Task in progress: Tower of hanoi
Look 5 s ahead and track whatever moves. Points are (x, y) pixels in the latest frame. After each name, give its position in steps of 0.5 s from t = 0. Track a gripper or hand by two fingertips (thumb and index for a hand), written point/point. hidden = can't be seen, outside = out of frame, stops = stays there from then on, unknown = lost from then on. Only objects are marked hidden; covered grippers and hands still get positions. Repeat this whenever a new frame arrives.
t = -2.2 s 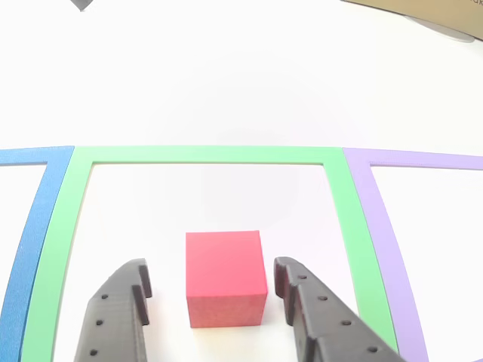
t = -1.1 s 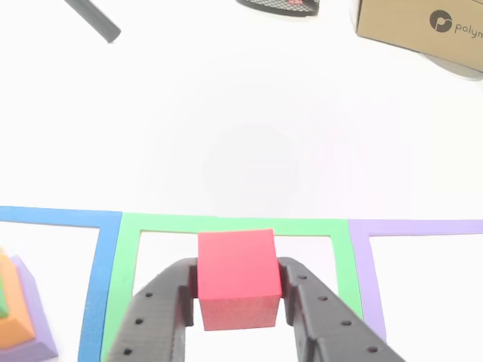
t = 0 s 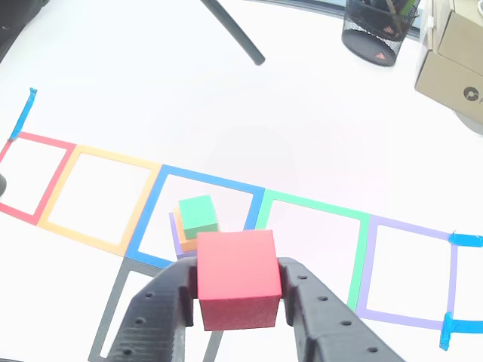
red cube: (239, 280) (239, 280) (239, 280) (239, 280) (239, 280) (239, 279) (239, 279) (239, 279) (238, 287) (230, 305) (211, 237)
green block: (198, 216) (197, 232) (201, 286) (214, 316) (225, 314) (226, 302) (227, 300) (227, 300) (227, 306) (222, 317) (208, 243)
orange block: (197, 227) (195, 244) (199, 300) (212, 337) (221, 337) (221, 324) (220, 321) (220, 322) (220, 327) (216, 331) (207, 249)
purple block: (195, 235) (193, 254) hidden hidden hidden (216, 337) hidden hidden (215, 342) (212, 341) (206, 256)
grey robot gripper: (195, 259)/(279, 259) (195, 259)/(279, 259) (195, 259)/(279, 258) (195, 259)/(279, 258) (195, 259)/(279, 258) (195, 259)/(279, 259) (195, 259)/(279, 259) (185, 259)/(279, 259) (135, 261)/(278, 259) (126, 263)/(277, 259) (233, 261)/(276, 259)

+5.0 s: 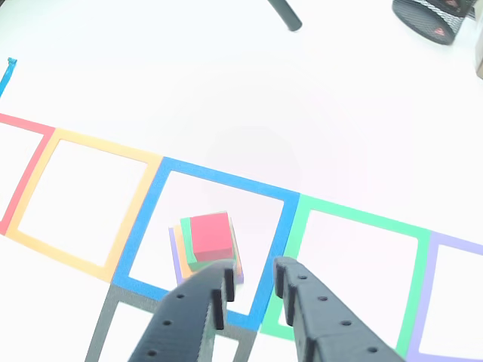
red cube: (211, 237) (191, 213) (199, 202) (203, 224) (119, 266) (8, 305) (2, 323) (10, 337) (29, 360) stops
green block: (208, 243) (191, 220) (206, 208) (220, 225) (141, 263) (35, 297) (20, 314) (31, 329) (59, 355) stops
orange block: (207, 249) (194, 226) (216, 213) (238, 227) (166, 261) (67, 292) (53, 308) (62, 322) (88, 345) stops
purple block: (206, 256) (197, 233) (224, 217) (253, 227) (187, 258) (93, 285) (79, 300) (87, 312) (110, 331) stops

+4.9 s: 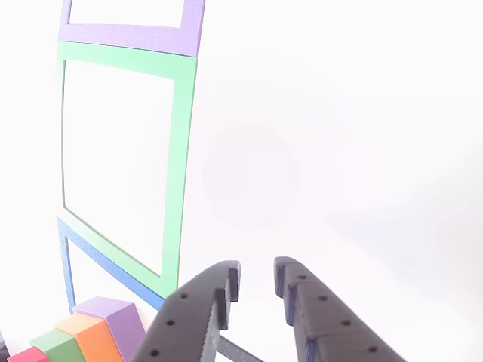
human hand: outside outside outside outside outside outside outside outside outside (122, 348)/(62, 327) (123, 357)/(71, 311)

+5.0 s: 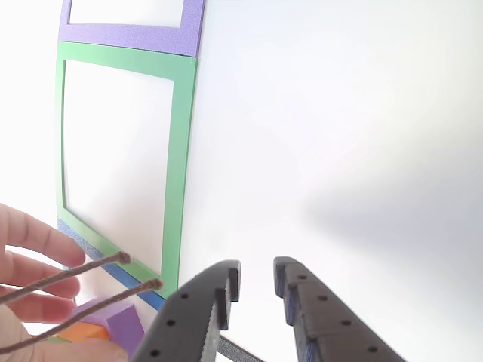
orange block: (88, 351) (88, 351) hidden hidden hidden hidden (83, 341) (1, 124) hidden hidden hidden
purple block: (110, 331) (110, 331) (110, 331) (110, 331) (110, 331) (109, 330) (106, 326) (29, 112) hidden hidden hidden
human hand: (123, 357)/(71, 311) (79, 360)/(48, 336) (101, 353)/(59, 324) (123, 346)/(69, 311) (145, 339)/(79, 298) (140, 350)/(85, 305) (133, 352)/(76, 283) (24, 119)/(15, 79) outside outside outside

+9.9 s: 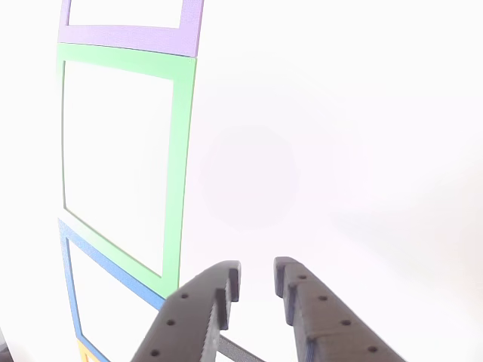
red cube: hidden hidden hidden hidden hidden (423, 87) (346, 286) (300, 265) (288, 299) (248, 315) (207, 314)
green block: hidden hidden hidden hidden hidden (432, 109) (341, 301) (291, 281) (280, 324) (245, 346) (208, 349)
orange block: hidden hidden hidden hidden hidden (439, 127) hidden (284, 296) (272, 340) (238, 359) (202, 360)
purple block: hidden hidden hidden hidden hidden (447, 141) hidden (281, 305) (267, 349) (233, 360) (198, 360)
grey robot gripper: (238, 262)/(276, 259) (238, 262)/(276, 259) (238, 262)/(276, 259) (238, 262)/(276, 259) (238, 262)/(276, 259) (238, 262)/(276, 259) (232, 262)/(276, 259) (144, 260)/(277, 259) (83, 267)/(277, 259) (67, 269)/(277, 259) (56, 272)/(277, 259)

